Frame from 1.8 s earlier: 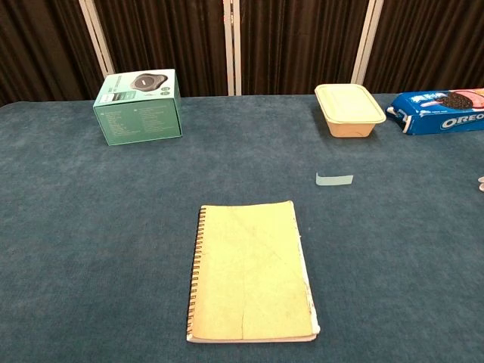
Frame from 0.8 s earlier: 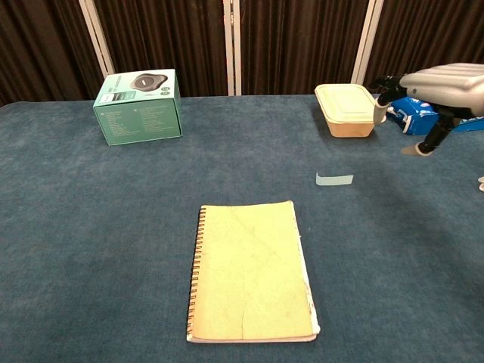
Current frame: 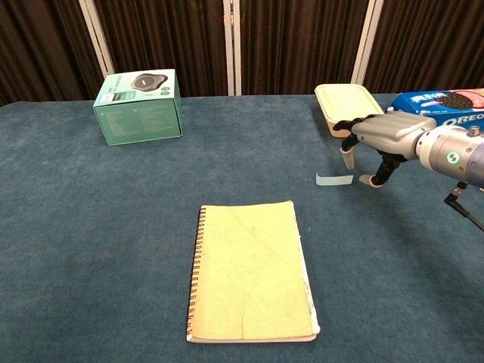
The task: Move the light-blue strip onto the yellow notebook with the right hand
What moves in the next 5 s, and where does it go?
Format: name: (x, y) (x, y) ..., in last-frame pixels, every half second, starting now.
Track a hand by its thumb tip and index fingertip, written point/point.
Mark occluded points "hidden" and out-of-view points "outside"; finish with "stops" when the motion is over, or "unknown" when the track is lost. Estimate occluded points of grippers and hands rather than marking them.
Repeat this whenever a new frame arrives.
light-blue paper strip: (334, 180) (335, 180) (331, 178) (306, 188) (261, 218) (243, 233) (249, 234) stops
left robot hand: outside outside outside outside outside outside outside outside (115, 165)/(154, 167) (198, 206)/(224, 221) (215, 225)/(240, 241)
right robot hand: (360, 178)/(351, 168) (349, 178)/(347, 173) (340, 175)/(341, 173) (317, 182)/(316, 180) (272, 210)/(271, 208) (264, 230)/(240, 211) (329, 220)/(264, 166) (391, 186)/(321, 121) outside outside outside

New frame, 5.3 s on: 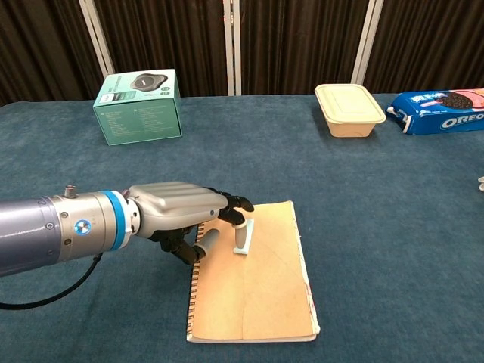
light-blue paper strip: (244, 237) (241, 247) (237, 253) (240, 263) (241, 265) (240, 260) (240, 262) (240, 263) (238, 262) (237, 267) (237, 262)
left robot hand: (216, 231)/(240, 247) (214, 246)/(238, 262) (215, 250)/(234, 266) (215, 257)/(228, 278) (216, 253)/(239, 265) (206, 245)/(233, 255) (206, 267)/(230, 279) (204, 270)/(227, 282) (199, 264)/(223, 276) (197, 272)/(220, 285) (197, 265)/(221, 277)

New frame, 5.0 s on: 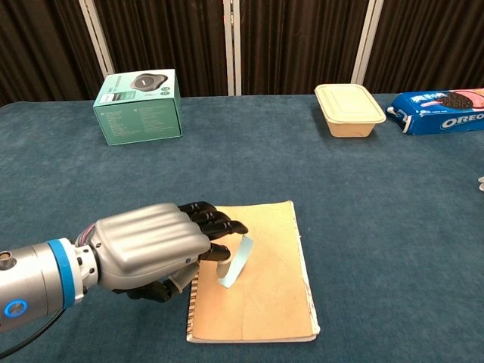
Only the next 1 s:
left robot hand: (197, 265)/(221, 277) (198, 273)/(216, 287) (191, 212)/(219, 225)

